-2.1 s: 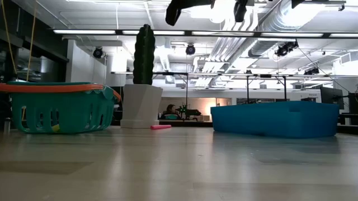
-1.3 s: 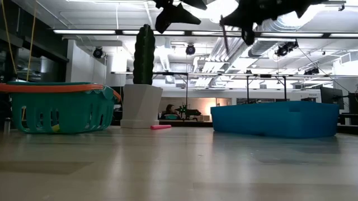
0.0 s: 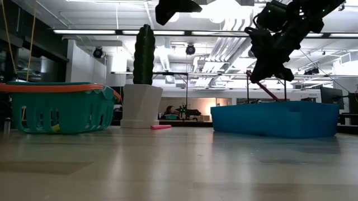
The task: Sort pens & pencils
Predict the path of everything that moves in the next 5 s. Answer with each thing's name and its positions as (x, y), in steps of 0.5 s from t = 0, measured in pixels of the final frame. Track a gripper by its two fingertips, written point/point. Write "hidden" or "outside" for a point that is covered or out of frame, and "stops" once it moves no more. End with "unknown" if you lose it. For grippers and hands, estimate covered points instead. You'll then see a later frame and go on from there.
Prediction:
robot's left gripper: outside outside outside outside (152, 13)/(155, 6) outside (116, 4)/outside (115, 5)/outside (108, 16)/(109, 13) (118, 34)/(119, 30) (116, 32)/(118, 26)
robot's right gripper: (252, 82)/(252, 82) (249, 80)/(254, 85) (224, 32)/(224, 41) (213, 7)/(211, 17) (181, 39)/(181, 47) (170, 76)/(175, 81) (166, 93)/(171, 96) (161, 96)/(167, 99) (164, 96)/(169, 100) (167, 97)/(173, 101) (169, 98)/(174, 101)

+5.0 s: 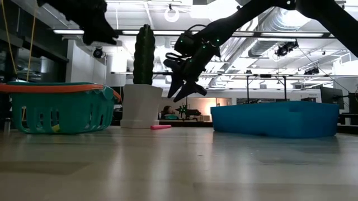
robot's left gripper: (116, 32)/(118, 26) (111, 60)/(113, 54) (103, 68)/(107, 63) (112, 73)/(115, 68) (116, 70)/(116, 70) (116, 79)/(116, 79) (117, 82)/(117, 82) (118, 81)/(118, 81) (122, 80)/(122, 80) (122, 80)/(122, 80) (120, 82)/(120, 82)
robot's right gripper: (169, 98)/(174, 101) (165, 93)/(170, 97) (171, 95)/(173, 97) (170, 93)/(170, 93) (172, 93)/(172, 93) (169, 96)/(169, 96) (167, 96)/(167, 96) (165, 94)/(165, 94) (161, 92)/(161, 92) (159, 91)/(159, 91) (155, 92)/(155, 92)

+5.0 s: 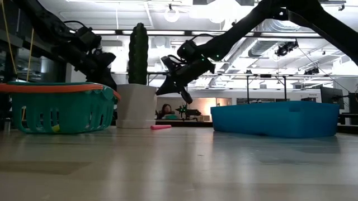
robot's left gripper: (120, 82)/(120, 82) (117, 81)/(117, 81) (116, 77)/(116, 77) (115, 73)/(115, 73) (111, 59)/(111, 59) (112, 45)/(112, 45) (109, 45)/(109, 45) (107, 45)/(107, 44) (102, 54)/(102, 54) (100, 59)/(100, 59) (102, 67)/(102, 67)
robot's right gripper: (155, 92)/(155, 92) (152, 89)/(152, 89) (151, 90)/(151, 90) (148, 90)/(148, 90) (161, 96)/(161, 96) (162, 99)/(165, 102) (167, 102)/(169, 103) (167, 96)/(168, 97) (158, 89)/(161, 92) (161, 91)/(162, 91) (161, 96)/(161, 96)

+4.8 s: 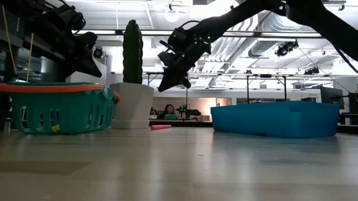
robot's left gripper: (100, 66)/(100, 66) (103, 64)/(103, 64) (103, 64)/(103, 64) (103, 63)/(103, 63) (103, 63)/(103, 63) (103, 63)/(103, 63) (104, 62)/(104, 62) (104, 62)/(104, 62) (104, 62)/(104, 62) (104, 61)/(104, 61) (112, 50)/(112, 50)
robot's right gripper: (159, 90)/(160, 90) (164, 106)/(164, 106) (161, 106)/(161, 106) (164, 108)/(164, 108) (164, 109)/(164, 109) (164, 110)/(164, 110) (159, 111)/(159, 111) (160, 113)/(160, 113) (161, 113)/(161, 113) (161, 111)/(161, 111) (158, 107)/(158, 107)

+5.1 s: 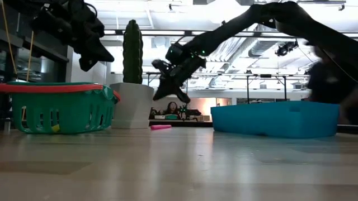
cactus in white pot: (132, 82) (130, 82) (126, 82) stops
robot's right gripper: (154, 100)/(154, 100) (150, 93)/(150, 93) (139, 92)/(139, 92) (137, 89)/(137, 89) (151, 104)/(151, 104) (160, 111)/(160, 111) (158, 113)/(158, 113) (158, 112)/(158, 112) (157, 110)/(160, 112) (148, 93)/(151, 96) (136, 75)/(138, 79)

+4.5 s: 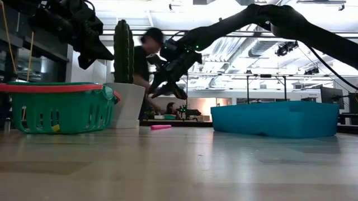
robot's left gripper: (113, 48)/(113, 48) (113, 46)/(113, 46) (114, 43)/(114, 43) (124, 40)/(124, 40) (146, 28)/(146, 28) (179, 45)/(179, 45) (179, 68)/(179, 68) (178, 86)/(178, 86) (176, 100)/(177, 100) (174, 102)/(174, 102) (165, 105)/(165, 105)
robot's right gripper: (148, 93)/(151, 97) (137, 78)/(139, 82) (131, 28)/(132, 33) outside outside outside outside outside stops

